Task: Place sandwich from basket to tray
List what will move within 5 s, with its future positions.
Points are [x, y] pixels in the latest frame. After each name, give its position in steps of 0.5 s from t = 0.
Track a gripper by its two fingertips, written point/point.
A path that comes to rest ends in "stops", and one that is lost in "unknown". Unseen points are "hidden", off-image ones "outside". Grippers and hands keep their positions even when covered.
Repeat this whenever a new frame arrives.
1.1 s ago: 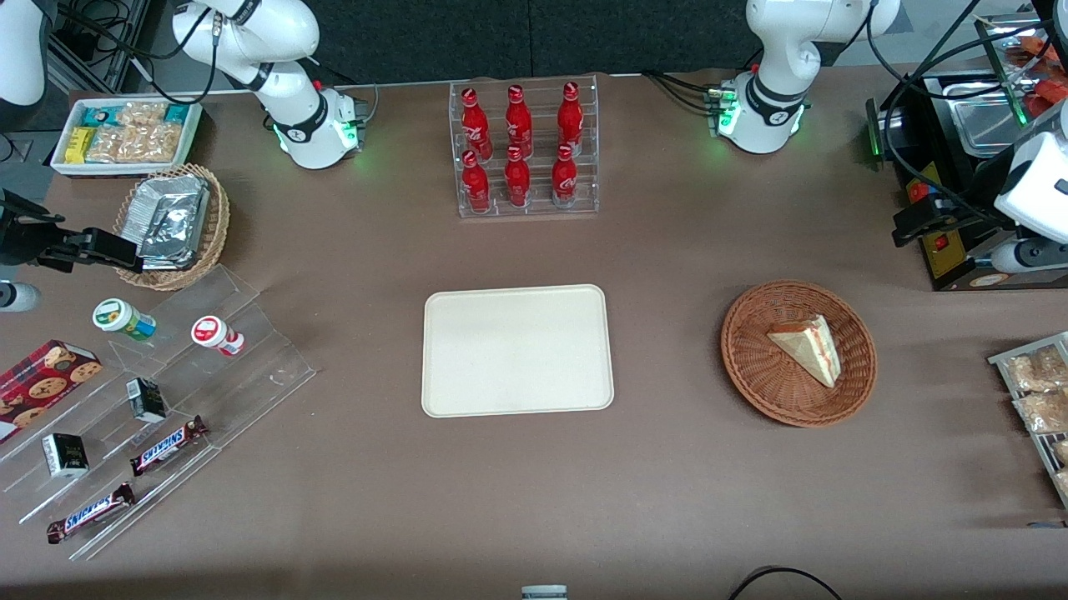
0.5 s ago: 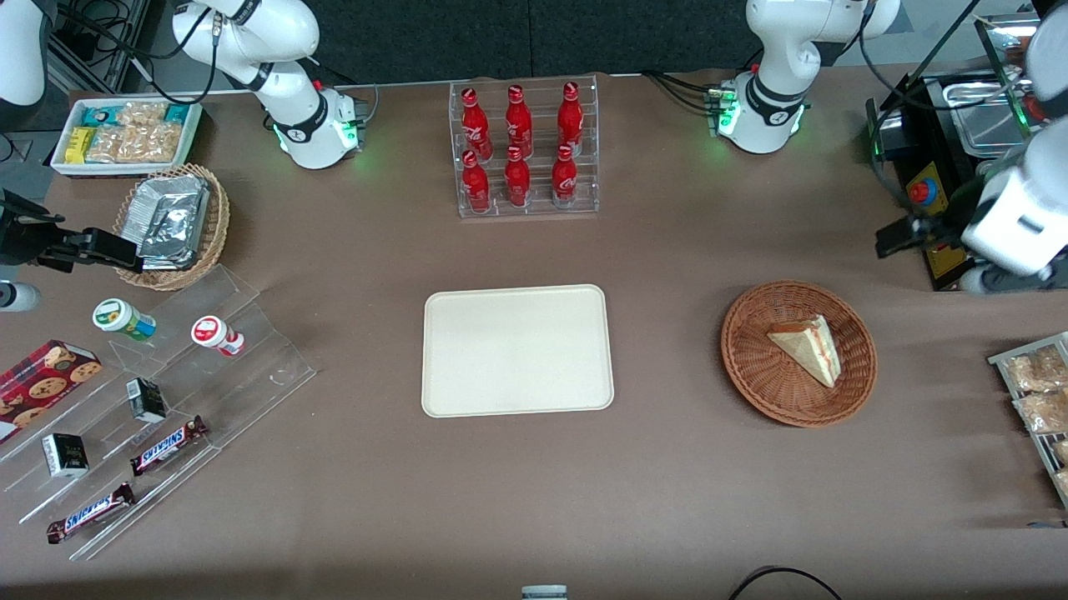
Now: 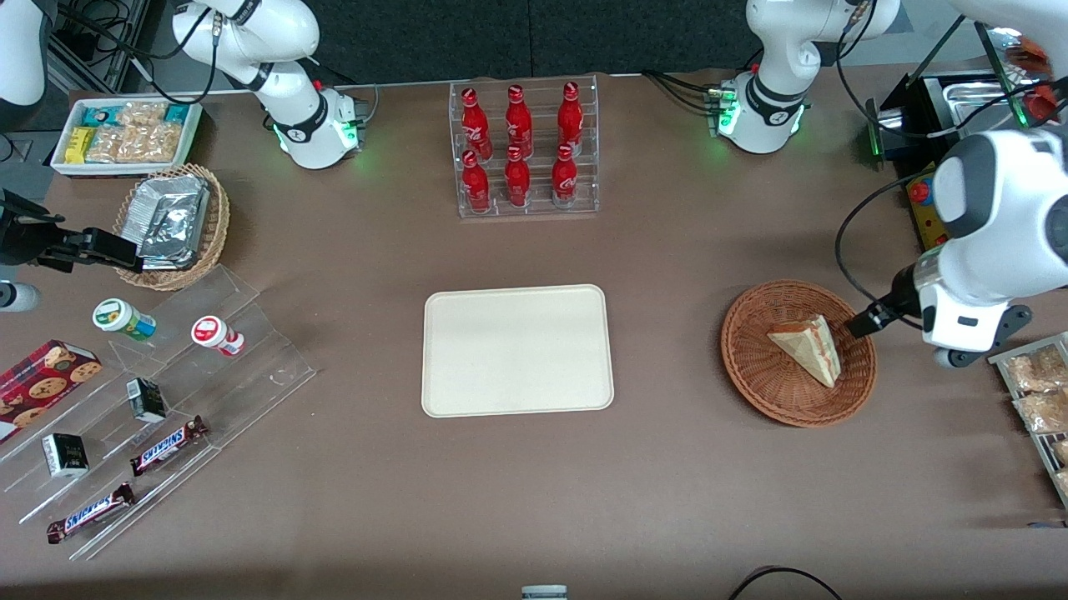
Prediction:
triangular sandwich: [809, 347] [809, 347] [809, 347] [809, 347] [802, 347] [770, 335] [686, 338] [596, 344] [550, 346] stops
gripper: [851, 326]/[894, 296] [825, 346]/[848, 309] [813, 342]/[833, 307] [806, 347]/[823, 318] [803, 342]/[810, 331] [774, 320]/[780, 314] [667, 304]/[675, 300] [568, 325]/[576, 323] [544, 330]/[551, 328] [534, 333]/[561, 328] [560, 325]/[611, 309]

